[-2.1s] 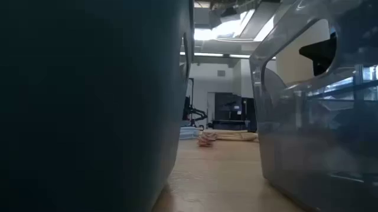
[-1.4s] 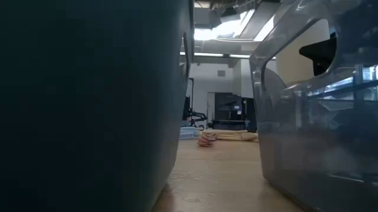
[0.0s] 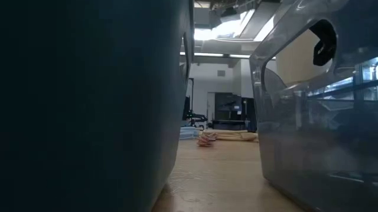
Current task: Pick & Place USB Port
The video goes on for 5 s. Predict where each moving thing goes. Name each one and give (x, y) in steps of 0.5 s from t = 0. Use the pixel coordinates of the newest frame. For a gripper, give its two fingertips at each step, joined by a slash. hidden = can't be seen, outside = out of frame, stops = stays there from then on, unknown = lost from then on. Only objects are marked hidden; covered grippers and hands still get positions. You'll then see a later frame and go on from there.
right gripper: (302, 23)/(304, 25) (305, 18)/(307, 20) (310, 11)/(312, 13) (314, 5)/(317, 6) outside outside (313, 12)/(327, 47) (285, 64)/(324, 61) (308, 74)/(344, 79) (328, 112)/(357, 115) (328, 123)/(358, 126)

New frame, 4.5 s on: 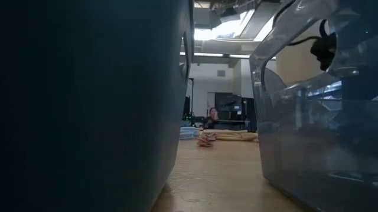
coiled green cable: hidden hidden hidden hidden hidden hidden hidden hidden (312, 20) (316, 46) (328, 121)
right gripper: (328, 112)/(357, 115) (328, 123)/(358, 126) (330, 134)/(357, 136) (336, 141)/(353, 142) (341, 134)/(346, 134) (336, 103)/(341, 104) outside outside (309, 23)/(315, 23) (313, 49)/(320, 49) (324, 127)/(332, 127)

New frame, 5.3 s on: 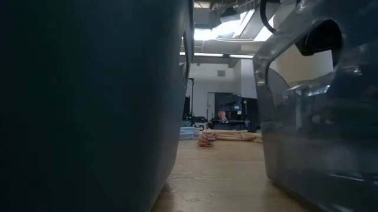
coiled green cable: (334, 153) (338, 165) stops
right gripper: (330, 158)/(338, 158) (319, 158)/(354, 158) (301, 38)/(342, 56) (246, 52)/(271, 68) (191, 65)/(200, 80) (193, 98)/(211, 110) (194, 108)/(212, 118) (181, 84)/(196, 93) (188, 103)/(203, 109) (196, 121)/(211, 125) (201, 140)/(216, 141)

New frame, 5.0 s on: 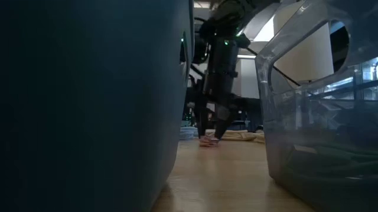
coiled green cable: (339, 167) (339, 167) (339, 167) (339, 167) (339, 167) (339, 167) (339, 167) (339, 167) (342, 168) (346, 166) (347, 165)
coiled red cable: (208, 140) (215, 139) (234, 110) hidden hidden hidden hidden (329, 53) (341, 116) (344, 135) (345, 131)
right gripper: (201, 140)/(216, 141) (207, 143)/(210, 143) (224, 114)/(227, 114) outside outside outside outside (323, 61)/(329, 61) (336, 122)/(342, 122) (329, 132)/(354, 133) outside

